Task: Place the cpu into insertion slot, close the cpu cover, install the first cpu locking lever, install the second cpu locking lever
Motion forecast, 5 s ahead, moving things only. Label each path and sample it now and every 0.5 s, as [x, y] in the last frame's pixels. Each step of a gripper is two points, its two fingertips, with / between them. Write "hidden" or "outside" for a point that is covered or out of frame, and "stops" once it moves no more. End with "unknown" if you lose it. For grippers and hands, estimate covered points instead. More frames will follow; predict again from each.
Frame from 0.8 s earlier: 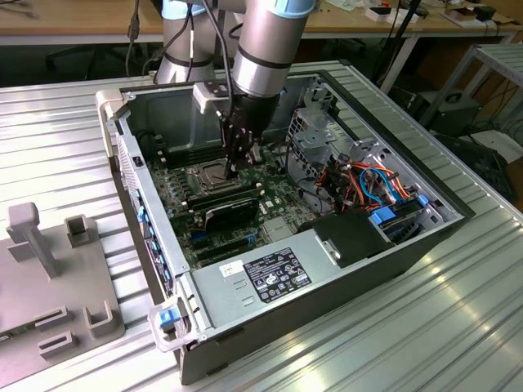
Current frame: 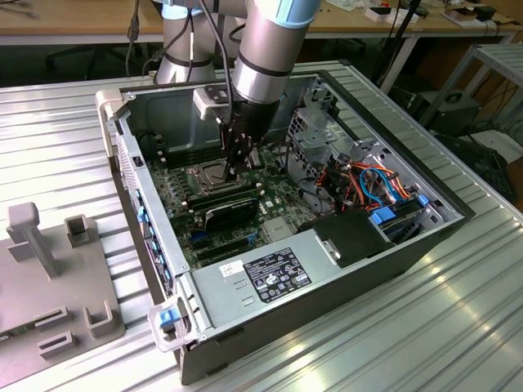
gripper: [230, 176]/[231, 176] [225, 180]/[225, 180] [219, 185]/[219, 185] [213, 187]/[213, 187] [211, 188]/[211, 188] [208, 189]/[208, 189] stops

